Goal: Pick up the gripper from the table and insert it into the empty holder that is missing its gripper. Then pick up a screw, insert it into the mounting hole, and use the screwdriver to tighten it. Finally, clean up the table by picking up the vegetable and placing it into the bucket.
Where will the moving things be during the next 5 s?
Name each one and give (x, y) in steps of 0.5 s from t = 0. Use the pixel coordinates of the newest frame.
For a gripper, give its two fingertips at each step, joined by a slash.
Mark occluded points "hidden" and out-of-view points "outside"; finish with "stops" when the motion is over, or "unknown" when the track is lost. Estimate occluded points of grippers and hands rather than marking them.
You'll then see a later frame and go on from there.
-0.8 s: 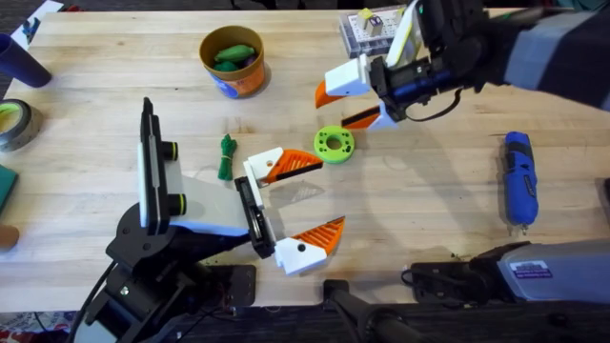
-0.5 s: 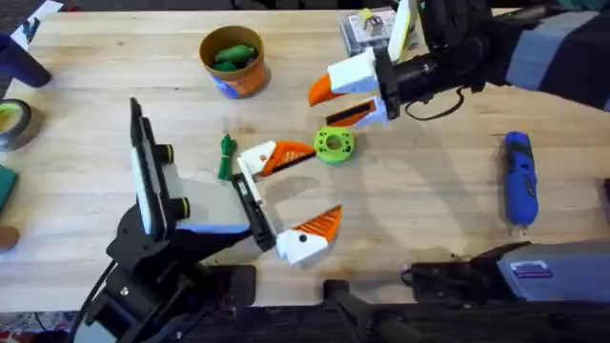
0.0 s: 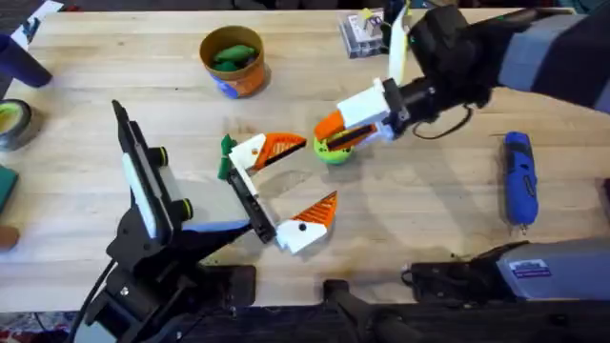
orange gripper finger piece: (277, 150) (277, 150) (277, 150) (276, 150) (271, 145) (264, 141) (262, 141) (259, 140) (256, 138) stops
left gripper: (307, 142)/(337, 191) (307, 142)/(337, 191) (306, 142)/(337, 190) (305, 141)/(336, 189) (299, 134)/(333, 183) (292, 129)/(328, 173) (290, 128)/(326, 171) (286, 126)/(323, 168) (282, 124)/(320, 164) (276, 121)/(318, 159) (278, 122)/(318, 160)
right gripper: (316, 139)/(328, 147) (290, 125)/(296, 131) (285, 135)/(291, 141) (279, 145)/(285, 151) (271, 144)/(276, 152) (265, 139)/(271, 147) (263, 138)/(269, 147) (258, 140)/(265, 147) (254, 139)/(260, 147) (248, 135)/(255, 143) (248, 139)/(254, 146)

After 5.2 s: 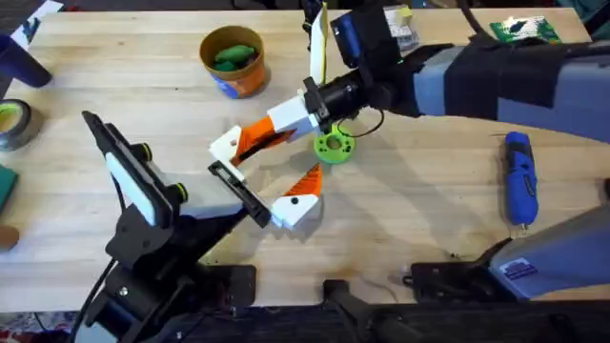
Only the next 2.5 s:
orange gripper finger piece: (254, 139) (258, 141) (259, 141) (259, 142) (265, 146) (272, 150)
left gripper: (280, 124)/(319, 162) (284, 127)/(322, 167) (285, 127)/(323, 168) (286, 129)/(324, 169) (292, 134)/(330, 178) (299, 140)/(335, 187)

